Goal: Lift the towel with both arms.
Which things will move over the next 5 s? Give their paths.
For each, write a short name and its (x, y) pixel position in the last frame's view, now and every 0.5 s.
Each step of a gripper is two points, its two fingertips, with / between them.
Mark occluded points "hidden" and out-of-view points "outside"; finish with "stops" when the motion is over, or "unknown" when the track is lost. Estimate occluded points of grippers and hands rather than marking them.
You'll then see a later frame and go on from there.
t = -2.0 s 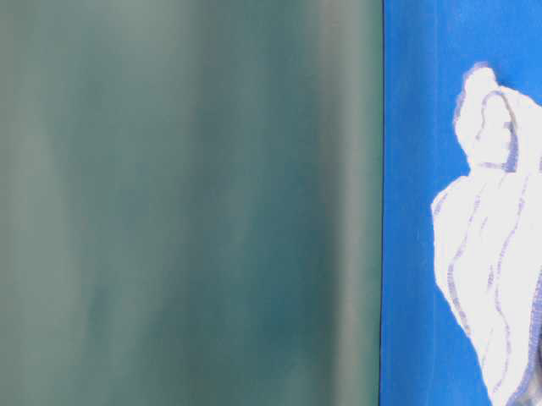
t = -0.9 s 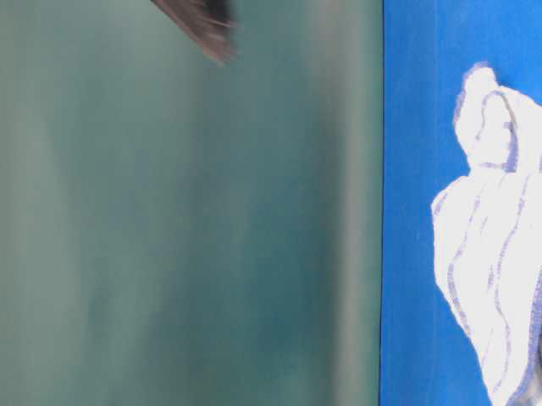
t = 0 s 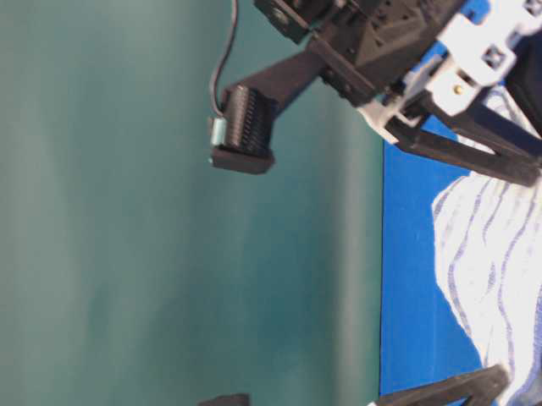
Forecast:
white towel with blue stripes: (501, 241) (503, 241) (494, 241) (352, 241) (209, 241) (97, 241) (167, 239) (460, 233) (500, 233) stops
left gripper: (506, 373)/(534, 404) (533, 364)/(540, 379) (518, 374)/(523, 382) outside outside outside outside outside (148, 324)/(159, 337) (359, 331)/(386, 365) (512, 359)/(540, 394)
right gripper: (535, 176)/(540, 135) (540, 180)/(540, 161) (525, 190)/(531, 181) outside outside outside outside outside (132, 150)/(142, 144) (367, 124)/(378, 117) (524, 107)/(538, 98)

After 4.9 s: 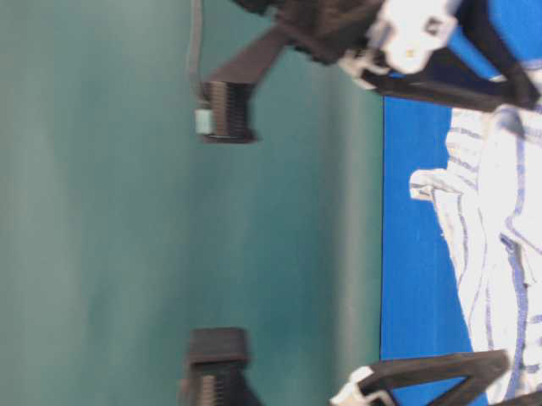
white towel with blue stripes: (500, 233) (500, 233) (441, 248) (343, 273) (261, 280) (205, 260) (149, 240) (272, 182) (511, 98) stops
left gripper: (508, 359)/(540, 398) (525, 361)/(540, 379) (416, 362)/(425, 372) (223, 362)/(231, 372) (107, 362)/(115, 372) outside outside outside (71, 295)/(82, 301) (259, 278)/(271, 301) (448, 262)/(461, 300)
right gripper: (522, 106)/(538, 96) (532, 114)/(540, 105) (429, 129)/(435, 121) (251, 149)/(258, 142) (144, 162)/(152, 154) outside outside outside (68, 132)/(81, 125) (263, 91)/(271, 77) (459, 50)/(461, 29)

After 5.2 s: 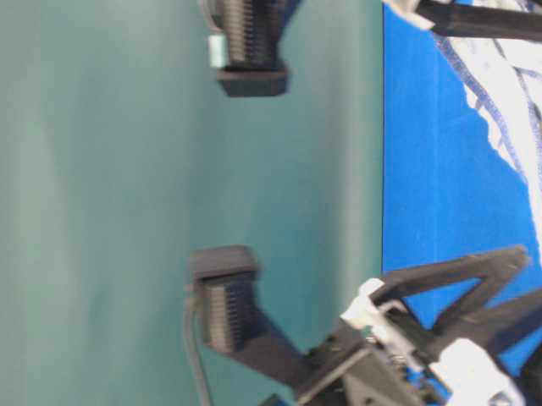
white towel with blue stripes: (512, 97) (512, 97) (504, 151) (372, 170) (200, 257) (109, 254) (89, 254) (242, 276) (484, 309) stops
left gripper: (527, 255)/(540, 300) (538, 266)/(540, 293) (506, 274)/(511, 286) (274, 304)/(280, 314) (66, 343)/(74, 353) outside outside outside outside (276, 370)/(285, 381) (448, 370)/(471, 395)
right gripper: (540, 32)/(540, 8) (540, 35)/(540, 19) (538, 59)/(540, 48) (296, 130)/(303, 123) (103, 193)/(113, 185) outside outside outside outside (296, 191)/(307, 184) (474, 218)/(481, 205)

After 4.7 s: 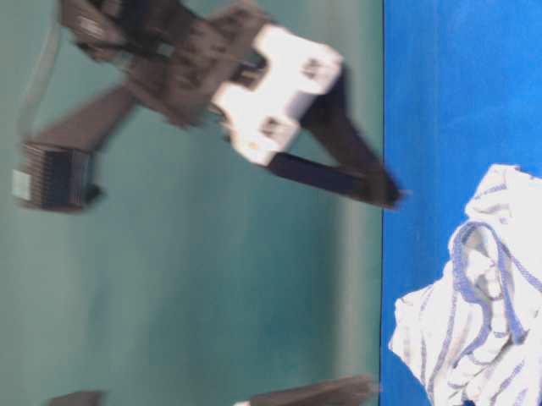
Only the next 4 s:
white towel with blue stripes: (484, 309) (484, 309) (486, 309) (453, 309) (420, 309) (199, 326) (141, 338) (144, 327) (147, 315)
left gripper: (369, 379)/(377, 388) (507, 363)/(540, 400) (519, 352)/(540, 380) (427, 348)/(441, 368) (336, 343)/(343, 355) (41, 370)/(48, 379) outside outside outside
right gripper: (390, 206)/(401, 196) (537, 227)/(540, 212) (540, 228)/(540, 218) (444, 229)/(448, 220) (348, 230)/(356, 222) (71, 208)/(80, 200) outside outside outside

